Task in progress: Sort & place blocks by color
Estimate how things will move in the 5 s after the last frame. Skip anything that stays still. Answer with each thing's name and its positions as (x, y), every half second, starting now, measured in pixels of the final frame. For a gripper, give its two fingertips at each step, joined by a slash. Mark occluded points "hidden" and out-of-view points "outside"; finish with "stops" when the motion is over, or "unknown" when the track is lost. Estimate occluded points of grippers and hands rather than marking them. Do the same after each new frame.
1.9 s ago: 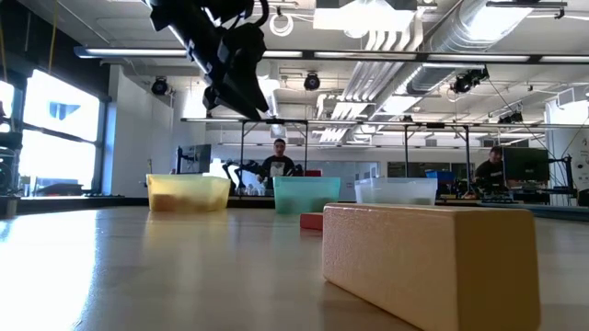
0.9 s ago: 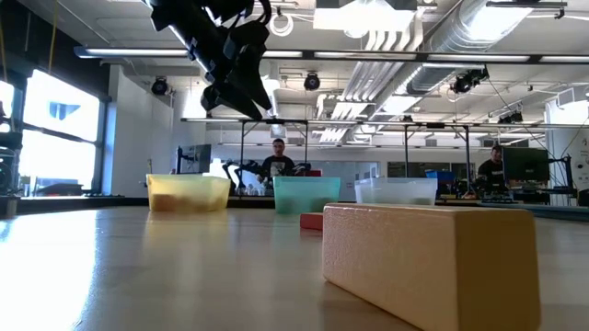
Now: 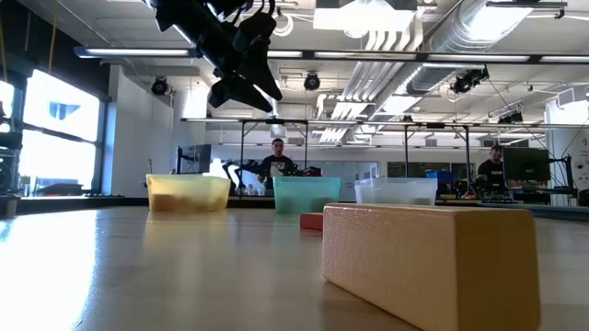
small orange block: hidden hidden hidden hidden hidden hidden (386, 103) (348, 128) (309, 154) hidden hidden
robot's left gripper: (272, 109)/(281, 100) (272, 109)/(281, 100) (272, 109)/(281, 100) (271, 110)/(280, 102) (271, 110)/(280, 102) (271, 110)/(280, 102) (273, 110)/(279, 102) (272, 110)/(279, 102) (273, 109)/(279, 100) (288, 91)/(289, 81) (297, 88)/(294, 80)
robot's right gripper: outside outside outside outside outside (549, 76)/(570, 91) (344, 97)/(352, 105) (324, 95)/(330, 101) (300, 150)/(306, 155) (298, 157)/(311, 169) (303, 131)/(319, 148)

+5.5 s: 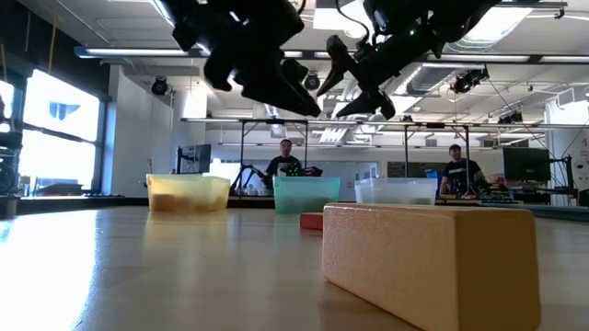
red block: (320, 222) (320, 222) (320, 222) (320, 222) (320, 215) (320, 208) (315, 177) (258, 137) (212, 147) (212, 150) hidden
robot's left gripper: (318, 114)/(309, 113) (330, 167)/(316, 169) (340, 189)/(322, 197) (339, 202)/(322, 210) (335, 220)/(321, 228) (330, 222)/(328, 223) (314, 185)/(313, 186) (251, 135)/(252, 136) (209, 147)/(211, 148) (206, 148)/(212, 151) (215, 145)/(224, 148)
robot's right gripper: (317, 97)/(333, 114) (323, 100)/(342, 116) (323, 101)/(342, 117) (321, 99)/(341, 116) (321, 99)/(340, 117) (321, 100)/(341, 117) (333, 85)/(350, 99) (351, 72)/(366, 85) (361, 86)/(376, 96) (361, 86)/(375, 97) (380, 77)/(397, 95)

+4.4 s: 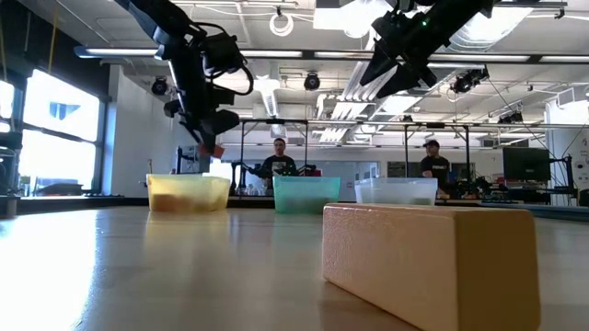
robot's left gripper: (207, 148)/(211, 150) (210, 146)/(219, 150) (233, 135)/(241, 138) (256, 129)/(261, 129) (265, 124)/(269, 125) (266, 124)/(270, 125) (266, 124)/(270, 125) (266, 124)/(270, 125) (266, 124)/(270, 125) (276, 113)/(282, 113) (281, 108)/(286, 108)
robot's right gripper: (361, 86)/(375, 97) (371, 76)/(387, 93) (426, 85)/(454, 105) (472, 91)/(515, 109) outside outside outside outside outside outside outside

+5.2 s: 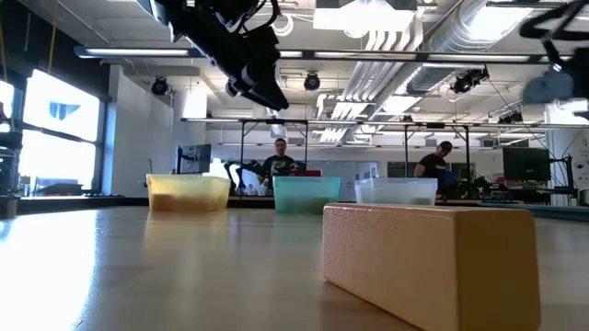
green block: hidden (461, 130) (422, 152) (388, 172) hidden hidden hidden hidden hidden hidden hidden
robot's left gripper: (281, 108)/(287, 107) (289, 103)/(295, 101) (300, 90)/(305, 84) (302, 84)/(306, 76) (275, 113)/(277, 110) (247, 132)/(252, 134) (238, 140)/(243, 142) (232, 143)/(237, 145) (233, 144)/(240, 144) (228, 146)/(235, 146) (228, 146)/(235, 147)
robot's right gripper: outside (460, 133)/(472, 135) (384, 134)/(393, 136) (381, 172)/(393, 174) (369, 162)/(387, 169) (331, 111)/(351, 130) outside/(309, 30) outside outside (324, 28)/(371, 77) (364, 77)/(426, 124)

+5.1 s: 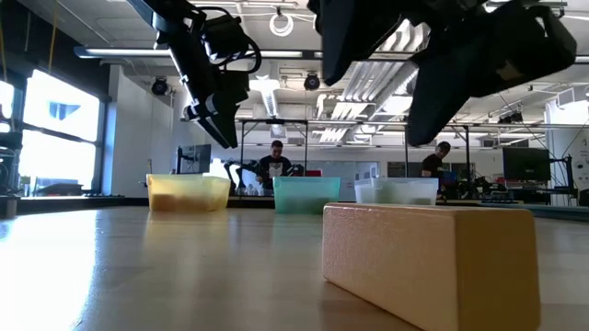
long orange block: (431, 263) (431, 263) (414, 247) (391, 225) (331, 162) (319, 149) hidden hidden hidden hidden hidden
robot's left gripper: (228, 146)/(235, 147) (227, 147)/(235, 146) (220, 150)/(227, 150) (223, 151)/(228, 150) (230, 148)/(233, 147) (231, 147)/(236, 146) (250, 136)/(257, 130) (248, 79)/(253, 68) (199, 36)/(197, 18) (158, 51)/(148, 31) (157, 83)/(145, 66)
robot's right gripper: (360, 85)/(425, 134) (361, 189)/(435, 227) (401, 261)/(459, 279) (347, 229)/(373, 237) (318, 163)/(331, 166) (310, 148)/(318, 151) (300, 156)/(307, 158) (295, 164)/(310, 169) (263, 112)/(277, 124) (243, 23)/(257, 39) (271, 9)/(286, 22)

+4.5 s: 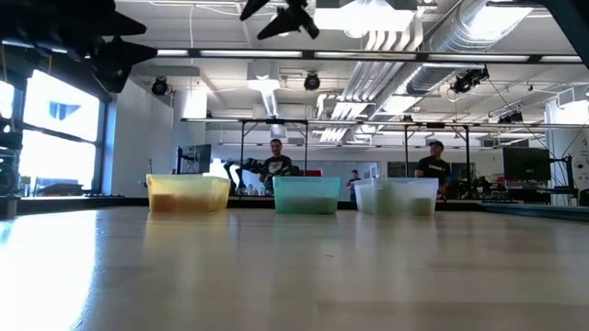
robot's left gripper: (158, 51)/(148, 31) (157, 83)/(145, 66) (155, 90)/(143, 73) stops
robot's right gripper: (243, 23)/(257, 39) (271, 9)/(286, 22) (328, 18)/(340, 23) (390, 17)/(402, 20) (418, 15)/(417, 31) (450, 64)/(444, 80) (463, 88)/(455, 105) (458, 88)/(452, 105) stops

